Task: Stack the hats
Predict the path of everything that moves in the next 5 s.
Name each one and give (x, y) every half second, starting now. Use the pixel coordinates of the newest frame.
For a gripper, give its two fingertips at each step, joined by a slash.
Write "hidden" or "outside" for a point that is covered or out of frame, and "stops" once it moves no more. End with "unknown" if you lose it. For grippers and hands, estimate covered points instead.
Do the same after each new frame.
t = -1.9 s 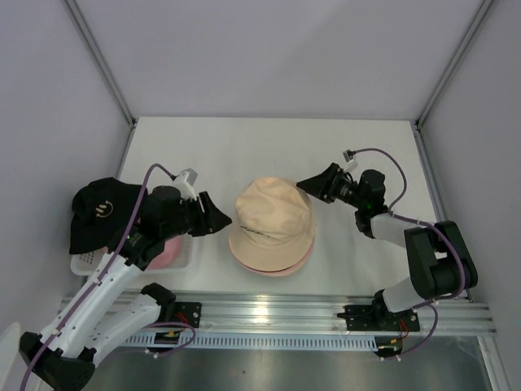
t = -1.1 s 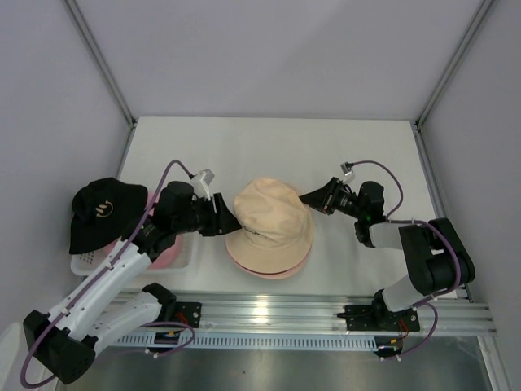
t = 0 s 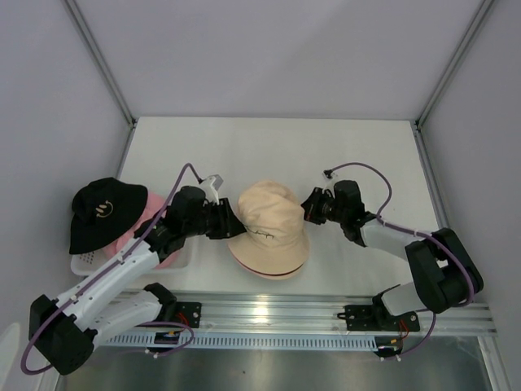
black smiley bucket hat: (104, 214) (104, 214) (104, 214) (104, 214) (107, 210) (114, 198) (147, 187) (147, 190) (147, 190) (145, 188) (137, 157)
pink strawberry bucket hat: (143, 231) (143, 231) (143, 231) (143, 231) (144, 231) (149, 233) (171, 236) stops
white plastic basket: (137, 234) (137, 234) (137, 234) (137, 234) (138, 234) (144, 236) (160, 239) stops
robot's left gripper: (238, 230)/(246, 230) (212, 232)/(235, 232) (113, 221)/(144, 202) (93, 224)/(117, 201) (102, 214)/(107, 210) (113, 193)/(113, 193) (160, 159)/(160, 159) (120, 163)/(145, 148) (125, 170)/(149, 163) (143, 174)/(143, 174) (110, 129)/(110, 129)
robot's right gripper: (292, 213)/(292, 213) (296, 213)/(316, 217) (332, 169)/(357, 174) (321, 176)/(344, 180) (317, 171)/(338, 176) (319, 159)/(341, 164) (318, 164)/(338, 167) (320, 170)/(340, 173) (311, 171)/(332, 177) (309, 168)/(330, 175) (311, 166)/(331, 173)

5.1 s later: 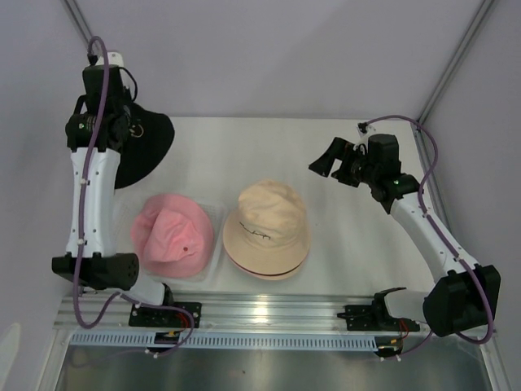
black smiley bucket hat: (134, 146) (234, 165) (269, 200) (268, 215) (269, 218) stops
robot's left gripper: (120, 115)/(120, 115) (248, 131)/(248, 131) (271, 180)/(271, 180) (276, 211)/(276, 211) (256, 208)/(281, 224) (175, 212)/(199, 204) (214, 219)/(231, 212) (213, 217)/(228, 207) (224, 222)/(234, 214) (232, 223)/(232, 223) (223, 224)/(223, 224)
robot's right gripper: (311, 166)/(332, 173) (346, 165)/(369, 176) (359, 183)/(382, 196) (342, 202)/(360, 214) (323, 198)/(337, 207) (311, 188)/(321, 196) (302, 196)/(309, 204) (305, 207)/(305, 207) (308, 212)/(308, 212) (309, 213)/(309, 213) (310, 220)/(310, 220)

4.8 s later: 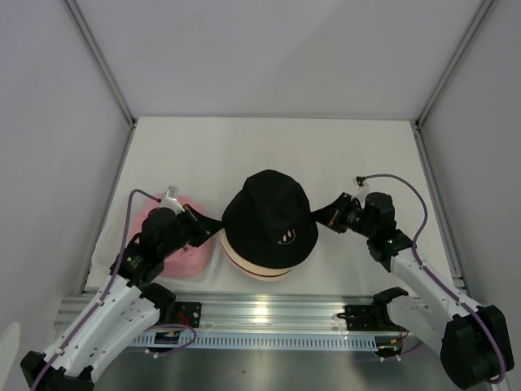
beige bucket hat: (267, 229) (265, 230) (265, 230) (266, 230) (270, 231) (273, 231) stops
black smiley bucket hat: (269, 221) (272, 225) (272, 224) (273, 224) (277, 226) (278, 226) (280, 226) (280, 227) (275, 228) stops
robot's left gripper: (223, 223)/(223, 223) (215, 237)/(215, 237) (197, 213)/(208, 208) (228, 219)/(240, 214) (239, 222)/(242, 220) (239, 223)/(239, 223) (246, 232)/(246, 232) (243, 232)/(243, 232) (231, 235)/(234, 235) (160, 211)/(188, 200) (137, 246)/(161, 227)
robot's right gripper: (310, 215)/(310, 215) (309, 231)/(309, 231) (310, 231)/(310, 231) (310, 231)/(310, 231) (310, 230)/(310, 230) (311, 229)/(311, 229) (315, 222)/(315, 222) (317, 226)/(317, 226) (318, 237)/(338, 242) (332, 195)/(358, 201) (327, 191)/(352, 196)

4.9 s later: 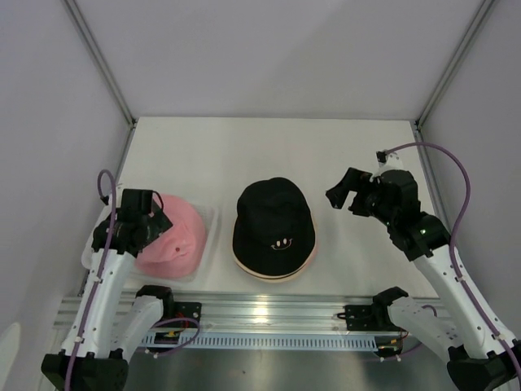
pink strawberry bucket hat: (166, 236) (167, 236) (183, 202) (229, 193) (274, 205) (275, 213) (275, 220) stops
robot's left gripper: (136, 244)/(161, 225) (156, 237)/(156, 237) (133, 187)/(133, 187) (190, 166)/(190, 166) (254, 165)/(254, 165) (272, 181)/(272, 181) (244, 183)/(269, 192) (197, 195)/(224, 191) (203, 213)/(226, 201) (209, 217)/(227, 202) (209, 220)/(216, 211)
robot's right gripper: (328, 192)/(354, 197) (324, 189)/(349, 194) (321, 179)/(346, 184) (328, 174)/(353, 180) (342, 178)/(368, 186) (338, 185)/(360, 193) (323, 191)/(341, 197) (319, 199)/(328, 211) (316, 201)/(321, 210) (316, 211)/(316, 211) (315, 224)/(315, 224)

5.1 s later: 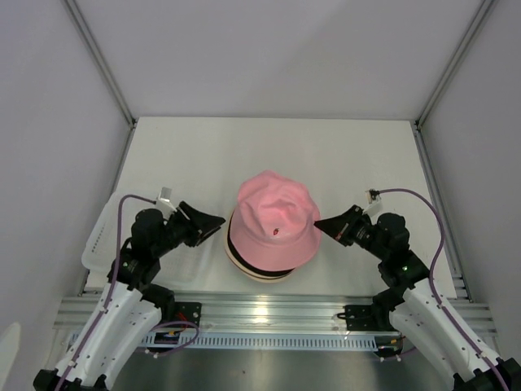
white plastic basket: (151, 237) (151, 237) (151, 237) (151, 237) (151, 237) (150, 237) (149, 237) (141, 235) stops
robot's left gripper: (220, 225)/(224, 219) (232, 226)/(237, 218) (231, 229)/(237, 220) (236, 227)/(238, 223) (235, 224)/(235, 224) (231, 226)/(231, 226) (224, 236)/(224, 236) (213, 244)/(214, 243) (211, 210)/(225, 205) (231, 207)/(240, 204) (236, 209)/(244, 206)
robot's right gripper: (316, 223)/(316, 223) (316, 222)/(316, 222) (315, 221)/(315, 221) (315, 221)/(315, 221) (315, 222)/(315, 222) (314, 232)/(314, 232) (306, 236)/(306, 236) stops

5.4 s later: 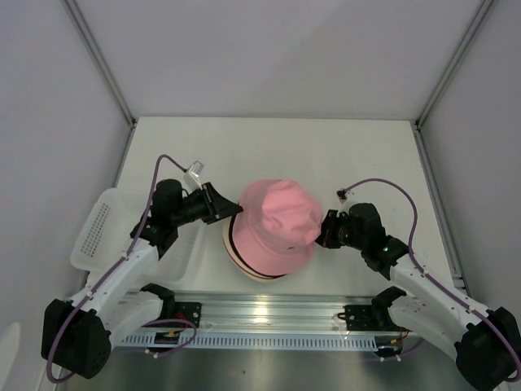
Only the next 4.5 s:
beige bucket hat: (267, 232) (270, 232) (274, 232) (269, 231) (269, 231) (269, 231) (272, 232) (281, 233) stops
black smiley bucket hat: (269, 229) (272, 229) (276, 229) (273, 228) (273, 228) (273, 228) (274, 229) (282, 230) stops
robot's left gripper: (240, 209)/(242, 208) (241, 210)/(241, 210) (244, 220)/(244, 220) (231, 244)/(231, 244) (220, 242)/(220, 242) (208, 209)/(216, 207) (235, 223)/(240, 222) (242, 231)/(247, 231) (227, 216)/(241, 216) (150, 200)/(179, 190)
robot's right gripper: (309, 235)/(309, 235) (310, 234)/(310, 234) (312, 225)/(313, 225) (313, 234)/(313, 234) (312, 236)/(336, 238) (328, 187)/(358, 192) (308, 185)/(336, 189) (294, 188)/(320, 191) (321, 180)/(350, 185) (354, 159)/(385, 167)

